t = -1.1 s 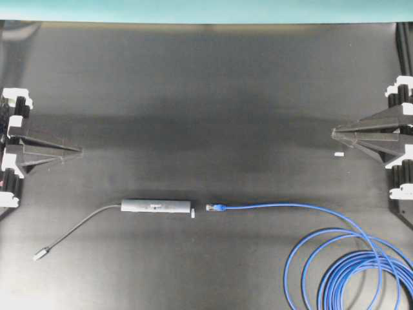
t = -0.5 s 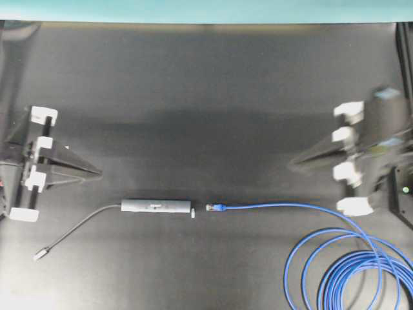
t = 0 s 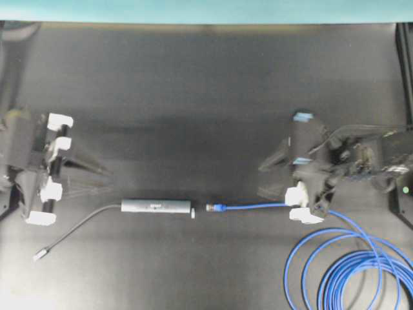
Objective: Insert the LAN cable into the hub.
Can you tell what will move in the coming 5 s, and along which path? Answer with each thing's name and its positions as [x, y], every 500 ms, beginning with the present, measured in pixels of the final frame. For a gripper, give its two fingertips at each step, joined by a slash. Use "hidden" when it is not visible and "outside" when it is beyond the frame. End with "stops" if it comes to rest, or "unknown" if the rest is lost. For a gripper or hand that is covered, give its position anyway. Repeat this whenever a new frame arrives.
grey USB hub: [155, 206] [155, 206] [155, 206] [155, 206] [154, 205] [150, 204] [148, 200] [146, 200] [146, 200] [160, 197] [162, 196]
robot's left gripper: [123, 167]/[120, 186] [137, 173]/[132, 207] [157, 187]/[153, 217] [166, 192]/[163, 221] [167, 201]/[166, 215] [168, 193]/[167, 208] [165, 191]/[164, 206] [165, 191]/[164, 206] [164, 191]/[163, 206] [180, 188]/[179, 203] [181, 187]/[180, 203]
robot's right gripper: [256, 193]/[256, 163] [245, 213]/[243, 171] [242, 212]/[242, 171] [242, 213]/[242, 171] [242, 214]/[242, 173] [232, 218]/[232, 179] [219, 221]/[219, 185] [221, 217]/[221, 190] [223, 216]/[223, 206] [213, 210]/[213, 199] [211, 203]/[211, 193]

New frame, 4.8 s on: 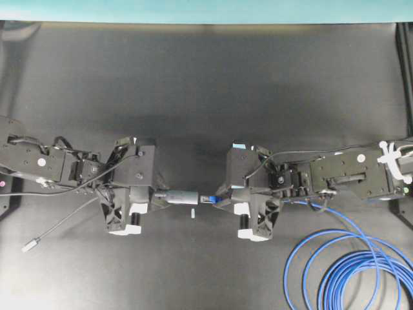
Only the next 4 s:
robot's left gripper: [181, 187]/[180, 202] [182, 187]/[181, 203] [184, 188]/[183, 203] [190, 189]/[189, 205] [193, 187]/[192, 203] [196, 187]/[195, 202] [193, 187]/[192, 203] [185, 188]/[184, 203] [186, 177]/[184, 216]
robot's right gripper: [211, 204]/[211, 193] [206, 203]/[206, 193] [204, 204]/[204, 194] [204, 205]/[204, 194] [201, 203]/[202, 192] [198, 201]/[198, 191] [199, 201]/[199, 191] [207, 217]/[208, 176] [220, 220]/[221, 179]

